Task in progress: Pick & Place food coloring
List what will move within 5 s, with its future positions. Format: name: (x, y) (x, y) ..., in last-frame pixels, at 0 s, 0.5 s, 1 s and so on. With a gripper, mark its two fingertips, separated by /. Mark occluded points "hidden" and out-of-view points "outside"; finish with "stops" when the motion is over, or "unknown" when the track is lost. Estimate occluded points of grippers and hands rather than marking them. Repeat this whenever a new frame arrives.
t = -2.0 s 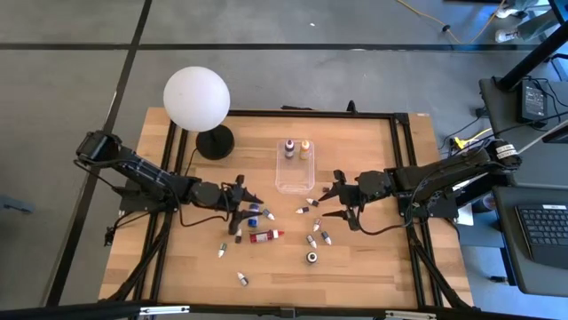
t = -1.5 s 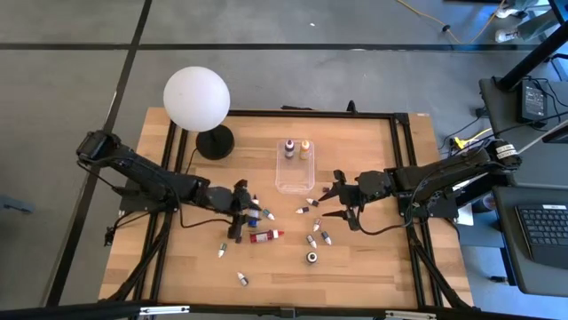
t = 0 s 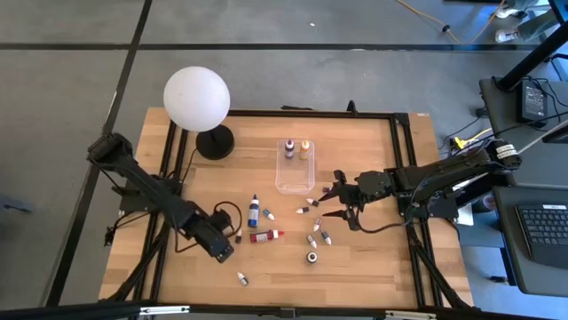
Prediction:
robot's left gripper: (219, 240)/(226, 249) (216, 241)/(224, 249) (214, 242)/(220, 248) (217, 241)/(219, 245) (240, 230)/(242, 235) (288, 181)/(289, 186) (299, 176)/(300, 181) (299, 181)/(299, 186) (299, 183)/(299, 191) (297, 173)/(297, 181) (280, 192)/(279, 201)
robot's right gripper: (322, 215)/(319, 201) (322, 215)/(319, 201) (321, 211)/(319, 197) (321, 211)/(319, 197) (321, 199)/(323, 186) (328, 195)/(331, 184) stops

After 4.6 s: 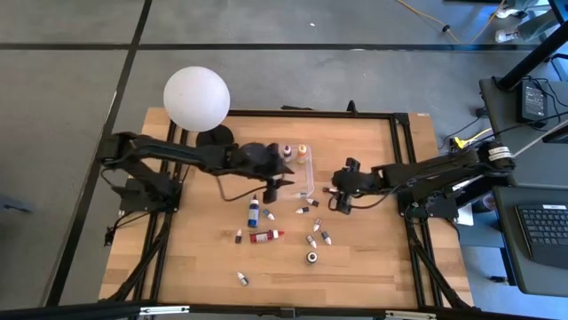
small red food coloring bottle: (329, 190) hidden hidden hidden hidden (297, 179) (298, 184) stops
robot's left gripper: (293, 175)/(293, 183) (278, 196)/(277, 205) (274, 209)/(271, 218) (270, 212)/(268, 220) (258, 215)/(258, 222) (254, 224)/(253, 231) (252, 224)/(251, 233) (250, 228)/(248, 237) (239, 225)/(242, 234) (239, 227)/(244, 236) (237, 231)/(244, 240)
robot's right gripper: (328, 192)/(331, 180) (328, 192)/(331, 181) (327, 195)/(329, 186) (329, 192)/(330, 188) (326, 179)/(327, 175) (296, 181)/(297, 176) (295, 189)/(296, 184) stops

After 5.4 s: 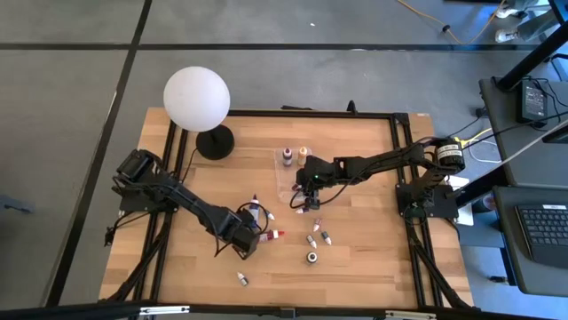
robot's left gripper: (235, 234)/(242, 241) (237, 237)/(239, 239) (238, 233)/(240, 235) (270, 193)/(271, 197) (293, 188)/(294, 191) (292, 190)/(292, 193) stops
robot's right gripper: (296, 191)/(297, 184) (296, 191)/(297, 184) (298, 191)/(299, 183) (303, 187)/(304, 180) (320, 198)/(322, 191) (321, 204)/(323, 196) (324, 219)/(326, 212) (327, 228)/(329, 221) (326, 230)/(329, 222) (324, 237)/(330, 222) (324, 242)/(329, 227)

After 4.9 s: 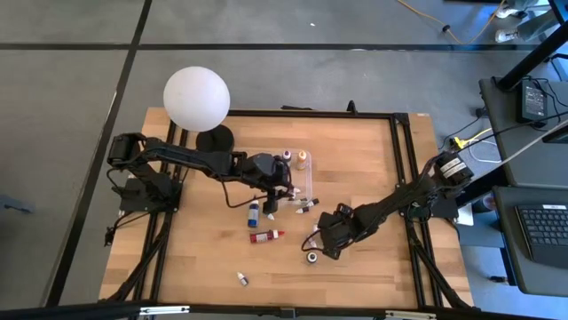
robot's left gripper: (293, 188)/(293, 195) (276, 196)/(276, 203) (263, 213)/(263, 220) (254, 231)/(252, 239) (247, 245)/(245, 253) (249, 246)/(247, 254) stops
robot's right gripper: (324, 242)/(329, 227) (327, 238)/(329, 229) (330, 236)/(330, 232) (327, 218)/(327, 214) (298, 196)/(298, 191) (298, 196)/(298, 191) stops

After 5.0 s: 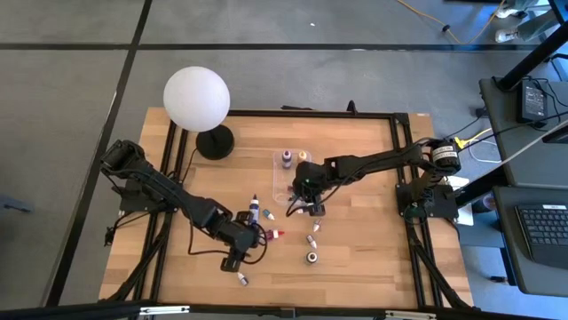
robot's left gripper: (253, 245)/(250, 257) (250, 250)/(246, 262) (251, 259)/(244, 270) (246, 267)/(238, 281) (250, 275)/(243, 287) (248, 276)/(243, 284) (246, 274)/(243, 279) (271, 221)/(270, 227) (292, 191)/(291, 197) (298, 187)/(297, 192) (298, 189)/(298, 194)
robot's right gripper: (300, 200)/(299, 196) (300, 202)/(299, 196) (300, 203)/(299, 195) (300, 203)/(299, 195) (300, 203)/(299, 195) (300, 203)/(299, 195) (295, 205)/(294, 197) (320, 207)/(318, 198) (327, 211)/(326, 203) (324, 216)/(323, 208) (324, 216)/(323, 208)

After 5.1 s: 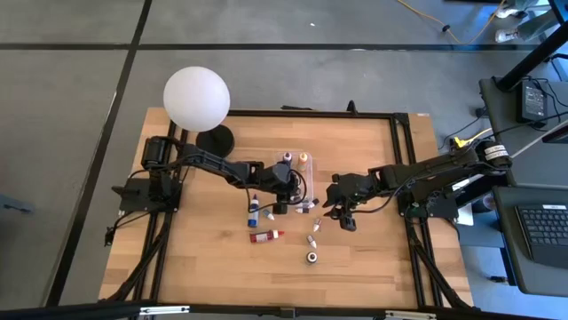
robot's left gripper: (298, 189)/(298, 194) (298, 188)/(298, 196) (293, 184)/(293, 194) (265, 200)/(267, 209) (259, 196)/(267, 205) (251, 192)/(263, 199) (249, 194)/(261, 199) (250, 200)/(262, 206) stops

